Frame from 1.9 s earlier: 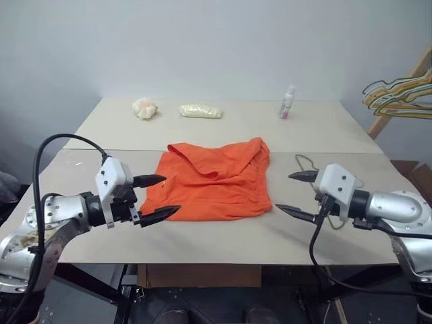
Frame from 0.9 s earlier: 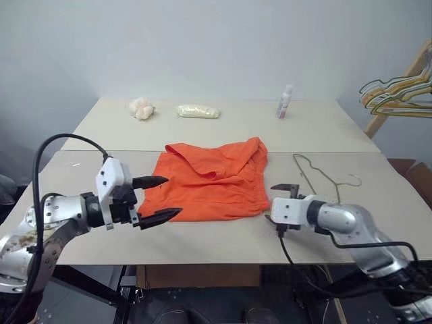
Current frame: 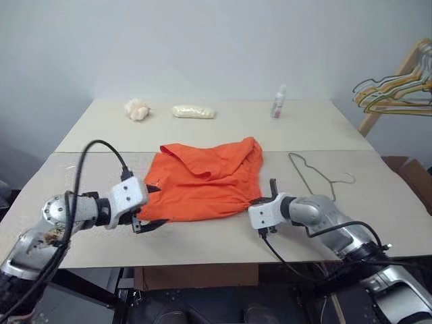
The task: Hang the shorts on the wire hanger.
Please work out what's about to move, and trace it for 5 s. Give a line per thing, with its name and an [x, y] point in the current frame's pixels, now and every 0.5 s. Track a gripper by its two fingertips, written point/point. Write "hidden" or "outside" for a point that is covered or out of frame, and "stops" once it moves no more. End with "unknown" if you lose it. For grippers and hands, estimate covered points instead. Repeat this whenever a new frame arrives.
orange shorts: [205, 182] [202, 184] [201, 184] [203, 184] [207, 184] [211, 142] [217, 135] [205, 175] [200, 196] [202, 203] [203, 205]
olive wire hanger: [320, 186] [317, 185] [317, 184] [316, 184] [315, 184] [310, 182] [295, 176] [295, 177] [300, 179] [307, 181] [309, 181]
left gripper: [161, 190]/[169, 220] [165, 195]/[168, 223] [157, 204]/[158, 217] [157, 196]/[157, 201] [163, 176]/[163, 180] [171, 118]/[171, 122] [179, 124]/[179, 128] [161, 219]/[160, 222] [156, 255]/[155, 259] [171, 197]/[174, 225] [188, 171]/[193, 208]
right gripper: [249, 202]/[250, 206] [248, 205]/[249, 208] [248, 203]/[249, 207] [248, 191]/[249, 195] [250, 167]/[250, 170] [254, 112]/[253, 116] [257, 129]/[257, 133] [255, 183]/[256, 187] [256, 210]/[259, 219] [302, 192]/[294, 203] [322, 193]/[310, 201]

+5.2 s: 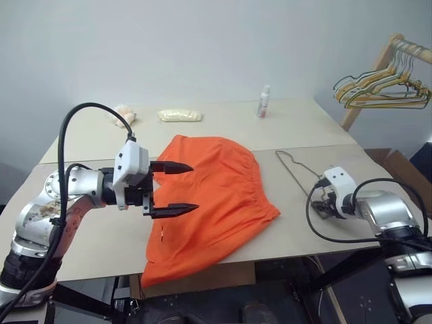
orange shorts: [203, 205] [204, 204] [204, 204] [198, 206] [192, 208] [186, 210] [186, 210] [193, 208] [196, 207] stops
olive wire hanger: [309, 181] [319, 181] [286, 124] [260, 133] [249, 134] [238, 136] [234, 136] [236, 155] [236, 155] [231, 161] [271, 175]
left gripper: [194, 169]/[200, 207] [194, 171]/[199, 207] [194, 130]/[207, 161] [195, 133]/[207, 154] [200, 150]/[205, 161] [205, 167]/[204, 169] [200, 164]/[200, 167] [197, 171]/[196, 173] [198, 171]/[198, 173] [196, 176]/[196, 178] [196, 178]/[196, 197]
right gripper: [323, 198]/[311, 203] [321, 202]/[320, 206] [308, 155]/[307, 158] [295, 152]/[294, 155] [288, 146]/[287, 150] [281, 141]/[280, 144] [281, 147]/[277, 178] [272, 154]/[265, 181] [265, 166]/[260, 184] [265, 178]/[263, 183] [288, 205]/[287, 209]

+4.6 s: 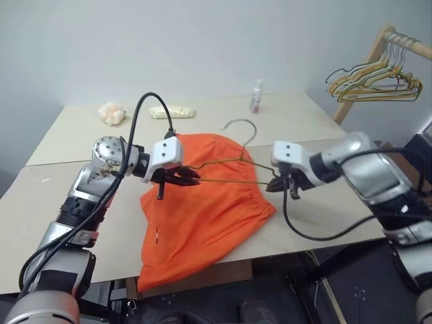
orange shorts: [196, 207] [196, 207] [199, 206] [200, 209] [204, 208] [211, 203] [210, 199] [205, 199] [199, 207] [194, 211] [190, 213]
olive wire hanger: [236, 165] [280, 178] [301, 188] [289, 196] [286, 190] [285, 176] [267, 156] [237, 141] [214, 153] [210, 155] [207, 158]
left gripper: [200, 177]/[200, 184] [195, 178]/[195, 200] [189, 180]/[190, 213] [185, 182]/[187, 216] [184, 183]/[186, 217] [183, 183]/[185, 217] [182, 173]/[184, 207] [173, 144]/[173, 180] [168, 132]/[166, 163] [176, 158]/[175, 171] [181, 172]/[180, 175]
right gripper: [267, 185]/[265, 190] [293, 210]/[292, 214] [306, 231]/[305, 234] [300, 242]/[299, 246] [290, 230]/[289, 235] [277, 207]/[278, 211] [274, 187]/[274, 191] [262, 172]/[261, 175] [247, 179]/[246, 183] stops

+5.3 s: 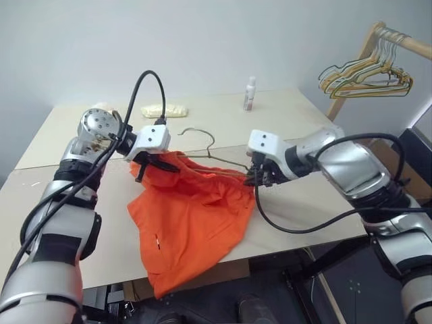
orange shorts: [189, 213] [191, 215] [188, 215] [188, 214] [196, 213] stops
olive wire hanger: [205, 162] [205, 163] [204, 155] [203, 150] [195, 162] [193, 171] [193, 181] [194, 183] [195, 181] [194, 179] [198, 177]
left gripper: [180, 169]/[180, 172] [174, 176]/[173, 179] [174, 173]/[173, 176] [173, 169]/[172, 171] [165, 178]/[165, 181] [161, 183]/[161, 186] [162, 188]/[162, 191] [164, 189]/[163, 192] [164, 187]/[163, 189] [161, 183]/[160, 188] [158, 168]/[155, 187]
right gripper: [245, 179]/[244, 184] [306, 143]/[288, 161] [260, 180]/[244, 190] [238, 191]/[237, 194] [255, 185]/[254, 188] [261, 184]/[260, 187] [247, 185]/[247, 189] [247, 170]/[237, 190] [200, 165]/[193, 184] [194, 175]/[191, 181] [196, 175]/[194, 180]

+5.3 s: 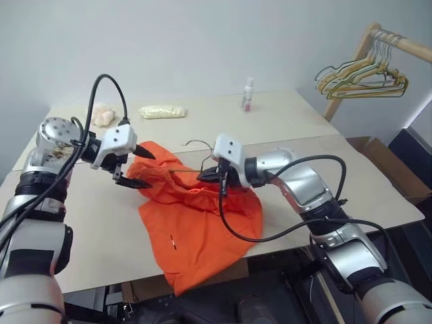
orange shorts: [196, 214] [198, 213] [200, 213] [203, 213] [207, 213] [212, 212] stops
olive wire hanger: [200, 176] [205, 177] [211, 181] [217, 184] [218, 175] [216, 163] [214, 160] [212, 159] [206, 159] [208, 161] [211, 162]
left gripper: [156, 159]/[153, 186] [148, 174]/[146, 187] [143, 171]/[143, 174] [142, 165]/[142, 169] [150, 159]/[148, 174] [173, 153]/[169, 178] [185, 164]/[182, 176] [182, 170]/[182, 173] [177, 171]/[177, 174] [179, 172]/[179, 175] [181, 174]/[180, 176]
right gripper: [198, 176]/[196, 179] [203, 176]/[202, 179] [210, 180]/[209, 183] [217, 182]/[216, 186] [217, 174]/[216, 177] [214, 162]/[213, 166] [213, 159]/[212, 163] [214, 152]/[210, 161] [249, 140]/[241, 165] [253, 164]/[247, 182] [249, 177]/[247, 184]

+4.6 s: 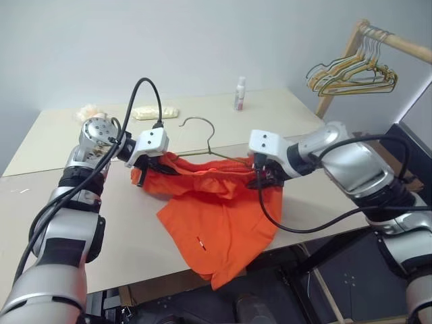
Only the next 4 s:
orange shorts: [215, 211] [214, 211] [260, 202] [306, 192] [349, 188] [373, 187] [377, 188] [374, 191] [371, 194]
olive wire hanger: [209, 161] [211, 162] [287, 163] [363, 165] [416, 161] hidden hidden hidden hidden
left gripper: [180, 172]/[180, 175] [181, 174]/[180, 177] [196, 140]/[202, 151] [212, 106]/[224, 126] [216, 87]/[234, 111] [217, 83]/[235, 109] [218, 90]/[236, 116] [211, 98]/[229, 124] [205, 106]/[223, 131]
right gripper: [251, 170]/[246, 186] [249, 178]/[247, 184] [298, 181]/[297, 187] [348, 184]/[346, 190] [391, 177]/[391, 183] outside outside outside outside

